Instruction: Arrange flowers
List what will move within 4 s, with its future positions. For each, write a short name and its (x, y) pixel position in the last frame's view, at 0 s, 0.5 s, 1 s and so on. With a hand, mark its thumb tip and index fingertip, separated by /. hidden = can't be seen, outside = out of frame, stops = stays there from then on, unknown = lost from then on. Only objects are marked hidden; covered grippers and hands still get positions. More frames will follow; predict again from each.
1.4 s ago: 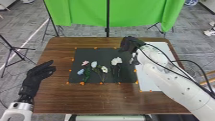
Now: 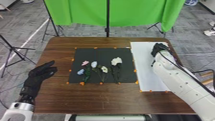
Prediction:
pale blue round flower: hidden hidden (143, 53) (132, 63) (129, 66) (126, 68) (124, 69) stops
left robot hand: (53, 73)/(54, 62) (53, 73)/(54, 62) (53, 73)/(53, 62) (53, 73)/(54, 62) (53, 72)/(55, 61) (54, 72)/(55, 60) (56, 72)/(57, 60) (63, 69)/(64, 57) (67, 65)/(70, 52)
right robot hand: (154, 56)/(152, 54) (157, 55)/(155, 53) (144, 55)/(143, 51) (131, 65)/(130, 60) (128, 69)/(127, 64) (125, 70)/(126, 65) (124, 68)/(126, 64) (134, 56)/(138, 49) (147, 44)/(153, 31)

